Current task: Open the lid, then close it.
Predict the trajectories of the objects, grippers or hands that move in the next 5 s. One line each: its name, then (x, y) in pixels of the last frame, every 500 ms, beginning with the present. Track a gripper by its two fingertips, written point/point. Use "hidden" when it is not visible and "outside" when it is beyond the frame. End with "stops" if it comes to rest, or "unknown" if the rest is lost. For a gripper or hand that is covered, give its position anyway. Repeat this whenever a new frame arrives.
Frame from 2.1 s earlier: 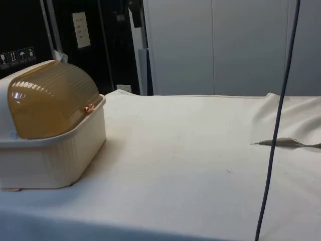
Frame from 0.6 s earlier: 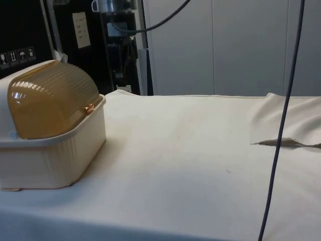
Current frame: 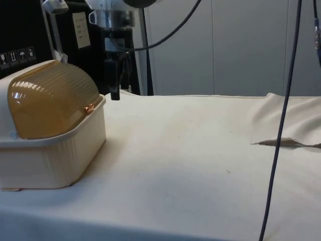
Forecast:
amber translucent lid: (52, 100) (52, 100) (52, 100) (52, 100) (52, 100) (52, 100) (52, 100) (50, 100) (51, 100) (51, 100) (46, 97)
black robot gripper: (115, 98)/(125, 88) (108, 107)/(118, 95) (103, 111)/(111, 102) (99, 113)/(105, 107) (99, 110)/(103, 103) (97, 111)/(101, 104) (95, 113)/(99, 106) (93, 113)/(97, 106) (94, 113)/(97, 106) (93, 113)/(97, 106) (88, 104)/(91, 99)

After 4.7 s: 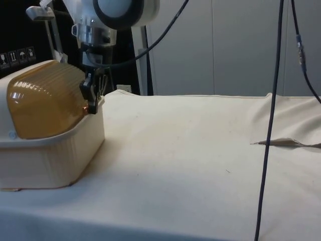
amber translucent lid: (51, 99) (43, 95) (35, 92) stops
black robot gripper: (92, 112)/(96, 105) (85, 99)/(88, 94) (76, 94)/(80, 88) (65, 85)/(69, 80) (54, 71)/(59, 67) (45, 54)/(49, 51) (36, 36)/(40, 35) (33, 21)/(37, 21) (31, 15)/(36, 15) (30, 16)/(35, 16) (22, 14)/(27, 14)

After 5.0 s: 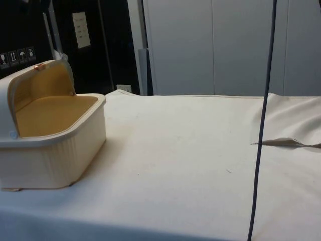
black robot gripper: (22, 14)/(27, 14) (3, 25)/(9, 25) (1, 35)/(6, 34) (3, 47)/(8, 45) (9, 60)/(14, 57) (20, 67)/(25, 64) (28, 70)/(32, 66) (25, 68)/(29, 65) (24, 68)/(29, 65) (25, 68)/(30, 65) (29, 69)/(33, 65)

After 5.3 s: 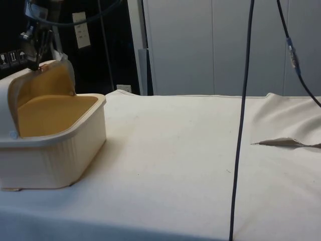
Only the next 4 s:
amber translucent lid: (35, 92) (37, 91) (39, 91) (44, 94) (48, 97) (52, 100) stops
black robot gripper: (33, 69)/(37, 66) (40, 71)/(44, 68) (48, 73)/(52, 70) (62, 81)/(66, 78) (76, 88)/(79, 85) (90, 93)/(93, 90) (105, 92)/(109, 89) (119, 91)/(123, 89) (124, 91)/(127, 89)

